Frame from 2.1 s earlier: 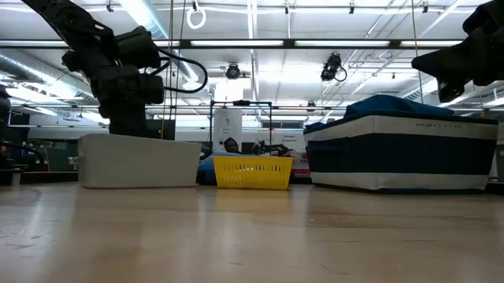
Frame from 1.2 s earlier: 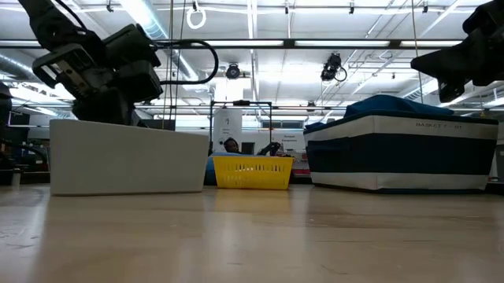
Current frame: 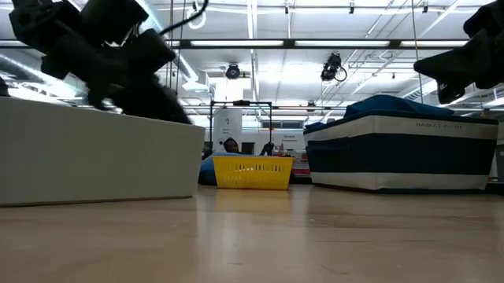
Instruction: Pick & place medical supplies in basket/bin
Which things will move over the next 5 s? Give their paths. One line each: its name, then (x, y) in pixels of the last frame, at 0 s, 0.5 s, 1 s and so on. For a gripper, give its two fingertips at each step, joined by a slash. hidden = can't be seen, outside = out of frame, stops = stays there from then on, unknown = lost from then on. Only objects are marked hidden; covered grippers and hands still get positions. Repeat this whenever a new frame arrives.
robot's left gripper: (191, 127)/(191, 127) (220, 37)/(220, 37) (181, 90)/(181, 90) (160, 112)/(160, 112) (165, 124)/(165, 124) (169, 111)/(169, 111) (165, 98)/(165, 98) (172, 92)/(172, 92) (170, 86)/(170, 86) (174, 103)/(174, 103) (174, 104)/(174, 104)
robot's right gripper: (414, 62)/(414, 62) (414, 62)/(414, 63) (406, 70)/(406, 71) (402, 82)/(402, 82) (400, 84)/(400, 85) (399, 77)/(399, 77) (400, 77)/(400, 77) (402, 64)/(402, 64) (400, 65)/(400, 65) (399, 62)/(399, 62) (384, 94)/(384, 94)

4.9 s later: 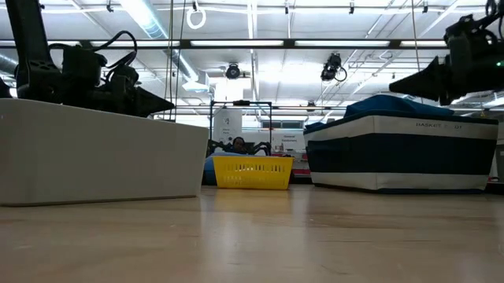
navy and white striped fabric basket: (401, 152) (402, 152) (405, 149) (410, 146) (419, 140) (433, 122) (454, 120) (433, 121) (412, 122) (402, 123) (402, 123)
yellow plastic basket: (253, 172) (253, 172) (253, 172) (251, 172) (245, 172) (236, 172) stops
robot's right gripper: (388, 84)/(388, 84) (383, 113)/(383, 113) (390, 45)/(390, 45) (384, 107)/(384, 107) (389, 153)/(389, 153) (448, 112)/(448, 112) outside (375, 91)/(375, 91) (346, 72)/(347, 72) (367, 117)/(378, 115) (402, 135)/(418, 130)

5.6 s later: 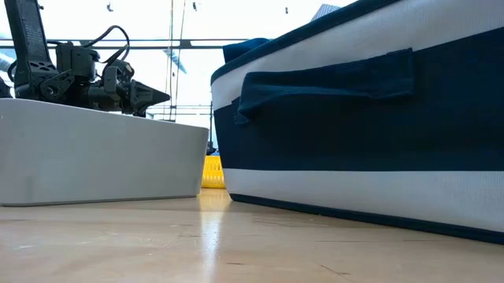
robot's left gripper: (170, 96)/(170, 96) (169, 95)/(169, 95) (167, 94)/(167, 94) (166, 93)/(166, 93) (162, 91)/(162, 91) stops
robot's right gripper: (420, 170)/(440, 161) (417, 181)/(436, 170) (418, 180)/(437, 169) (413, 170)/(434, 160) (413, 183)/(431, 177) (403, 160)/(419, 153) (404, 165)/(419, 160) (416, 179)/(429, 172) (427, 180)/(438, 175) (438, 173)/(438, 173) (407, 162)/(407, 162)

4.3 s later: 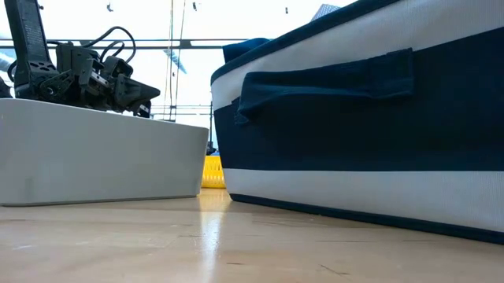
robot's left gripper: (160, 90)/(160, 90) (161, 91)/(161, 91) (161, 91)/(161, 91) (171, 87)/(171, 87) (188, 80)/(188, 79) (182, 87)/(181, 87) (181, 88)/(181, 87) stops
robot's right gripper: (440, 176)/(442, 175) (414, 165)/(414, 164) (381, 162)/(387, 161) (335, 150)/(349, 156) (329, 151)/(344, 157) (317, 152)/(332, 156) (322, 160)/(338, 161) (327, 163)/(344, 163) (318, 164)/(337, 167) (321, 178)/(338, 181) (321, 179)/(329, 180)

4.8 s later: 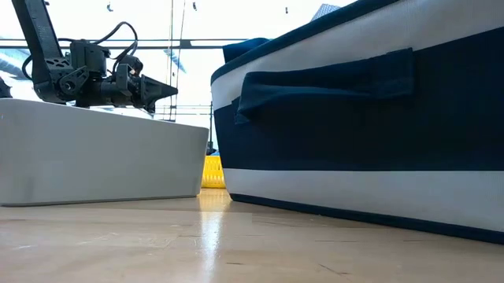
robot's left gripper: (178, 89)/(178, 89) (178, 89)/(178, 89) (178, 89)/(178, 89) (178, 89)/(178, 89) (193, 55)/(188, 50) (220, 48)/(209, 33) (229, 48)/(222, 37) (234, 52)/(232, 47) (234, 49)/(232, 45) (233, 47)/(231, 43) (229, 49)/(224, 44)
robot's right gripper: (324, 179)/(333, 181) (312, 167)/(319, 168) (277, 120)/(283, 120) (229, 75)/(232, 78) (220, 63)/(222, 67) (218, 60)/(220, 64) (218, 54)/(219, 58) (218, 53)/(219, 57) (218, 55)/(219, 59) (220, 74)/(226, 83) (227, 86)/(230, 89)

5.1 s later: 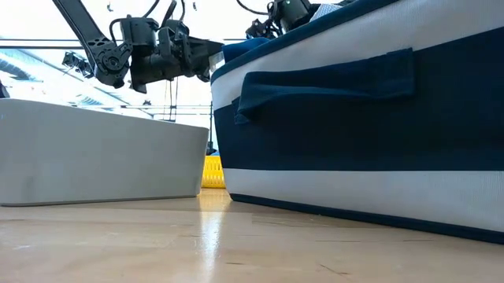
small white medical supply packet: (221, 63) (221, 64) (220, 66) (220, 68) (220, 69) (219, 71) (211, 77) (203, 82) (183, 92) (161, 104) (157, 125)
robot's left gripper: (229, 50)/(224, 45) (229, 51)/(224, 46) (229, 53)/(224, 48) (229, 56)/(225, 51) (229, 58)/(225, 52) (229, 58)/(225, 52) (230, 60)/(225, 54) (221, 75)/(216, 68) (198, 98)/(192, 91) (167, 113)/(155, 104) (160, 149)/(148, 142)
robot's right gripper: (226, 85)/(226, 85) outside (333, 51)/(333, 51) (361, 52)/(361, 52) (380, 55)/(380, 55) (397, 57)/(397, 57) (396, 65)/(396, 65) stops

